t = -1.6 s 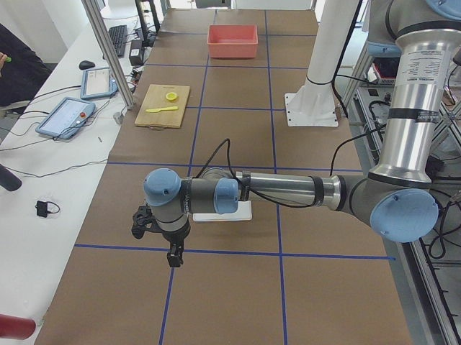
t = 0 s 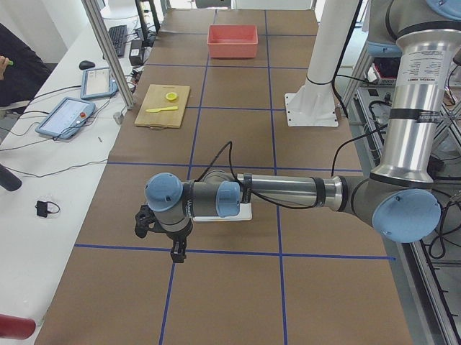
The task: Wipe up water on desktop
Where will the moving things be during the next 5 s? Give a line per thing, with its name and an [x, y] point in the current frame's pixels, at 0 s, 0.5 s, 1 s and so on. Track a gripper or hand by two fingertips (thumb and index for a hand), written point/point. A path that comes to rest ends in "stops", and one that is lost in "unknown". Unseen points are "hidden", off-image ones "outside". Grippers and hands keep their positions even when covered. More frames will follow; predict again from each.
grey cloth: hidden hidden [202, 194] [202, 194] [202, 194] [202, 194] [202, 194] [202, 192] [194, 177] [175, 149] [176, 126]
person's hand: [4, 57]/[9, 60] [4, 56]/[9, 60] [4, 56]/[9, 59] [4, 55]/[10, 58] [5, 54]/[11, 57] [3, 50]/[9, 52] [6, 50]/[13, 54] [8, 52]/[18, 58] stops
robot's left gripper: [182, 256]/[187, 229] [176, 247]/[181, 220] [173, 230]/[175, 204] [183, 206]/[179, 181] [193, 205]/[190, 182] [199, 210]/[196, 189] [199, 206]/[199, 199] [198, 199]/[198, 199] [187, 180]/[187, 179] [166, 135]/[166, 134] [165, 112]/[165, 111]
robot's right gripper: [223, 2]/outside [223, 2]/outside [223, 4]/outside [222, 4]/outside [222, 4]/outside [222, 4]/outside [220, 3]/outside [220, 3]/outside [219, 3]/outside [218, 3]/outside [214, 7]/[209, 3]

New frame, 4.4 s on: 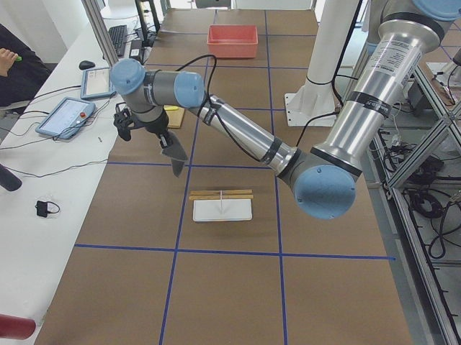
grey cloth: [175, 154] [175, 131] [179, 112] [192, 98] [201, 88] [208, 79] [214, 73] [218, 71] [223, 70] stops
robot's left gripper: [169, 144]/[169, 143] [164, 116]/[164, 115] [175, 101]/[174, 101] [186, 86]/[186, 85] [195, 82]/[195, 81] [200, 70]/[200, 70] [213, 61]/[213, 61] [219, 58]/[219, 58] stops
robot's right gripper: [218, 3]/outside [215, 5]/[211, 1] [211, 17]/[202, 12] [207, 33]/[197, 29] [214, 42]/[202, 39] [222, 56]/[208, 52] [225, 61]/[211, 57] [225, 62]/[212, 58] [225, 63]/[214, 59] [222, 63]/[218, 62] [221, 63]/[219, 62]

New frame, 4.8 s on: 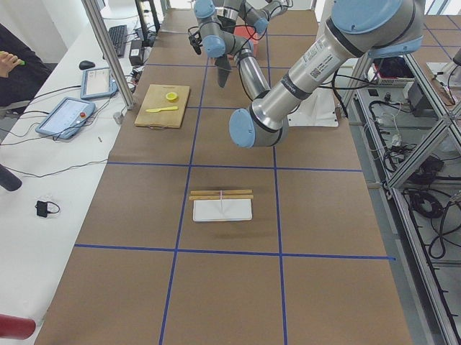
grey cloth: [223, 70] [220, 68] [219, 65] [222, 55] [221, 50] [219, 49] [218, 50] [220, 58] [222, 69] [230, 78] [240, 86]
robot's left gripper: [220, 58]/[220, 57] [220, 57]/[219, 57] [220, 63]/[214, 52] [215, 70]/[209, 54] [196, 96]/[202, 79] [182, 114]/[188, 98] [166, 131]/[173, 115] [161, 147]/[169, 132] [160, 166]/[169, 150] [165, 197]/[175, 179] [166, 206]/[176, 187]
robot's right gripper: [221, 63]/[219, 62] [220, 62]/[219, 62] [219, 60]/[219, 60] [219, 54]/[219, 54] [217, 44]/[217, 44] [218, 41]/[218, 40] [216, 41]/[216, 41] [216, 48]/[215, 48] [224, 62]/[224, 62] [233, 74]/[233, 73] [246, 88]/[245, 87]

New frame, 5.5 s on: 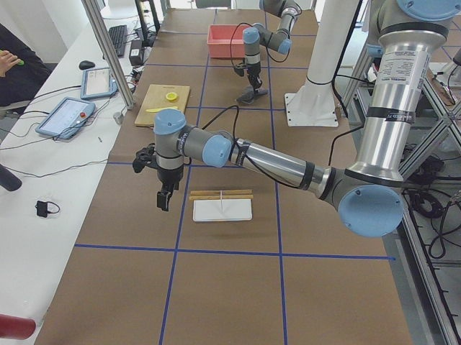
grey cloth: [251, 95] [250, 94] [242, 92] [234, 90] [226, 86] [219, 78] [215, 70] [215, 64] [219, 63] [226, 71] [234, 82]
robot's left gripper: [166, 210]/[175, 191] [169, 216]/[180, 197] [169, 216]/[180, 197] [168, 214]/[178, 194] [175, 222]/[184, 202] [183, 236]/[191, 214] [184, 239]/[192, 217] [185, 243]/[192, 221] stops
robot's right gripper: [256, 95]/[256, 95] [251, 88]/[251, 88] [245, 90]/[245, 90] [235, 88]/[235, 88] [225, 81]/[224, 81] [218, 73]/[218, 73] [215, 66]/[215, 66] [215, 56]/[215, 56] [218, 52]/[218, 52] [229, 66]/[228, 66] [239, 84]/[239, 84]

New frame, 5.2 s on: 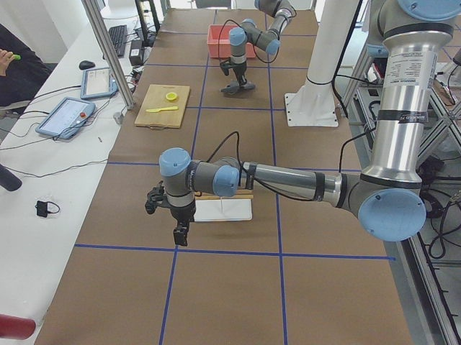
grey cloth: [238, 87] [230, 84] [221, 79] [207, 71] [207, 46] [210, 23] [222, 17] [225, 33] [225, 42] stops
robot's right gripper: [241, 89]/[241, 89] [236, 91]/[236, 91] [217, 77]/[217, 77] [207, 64]/[207, 64] [207, 42]/[207, 42] [210, 11]/[210, 11] [222, 8]/[222, 7] [226, 12]/[226, 12] [226, 16]/[224, 10] [225, 8]/[223, 0] [227, 4]/outside

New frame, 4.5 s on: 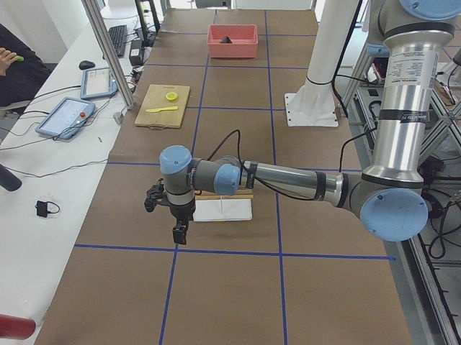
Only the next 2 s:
person's hand: [7, 50]/[19, 58] [6, 50]/[16, 57] [5, 51]/[14, 56] [3, 53]/[11, 58] [2, 55]/[9, 62]
robot's left gripper: [183, 243]/[190, 222] [184, 243]/[190, 219] [197, 257]/[202, 231] [204, 262]/[209, 235] [205, 263]/[209, 236]

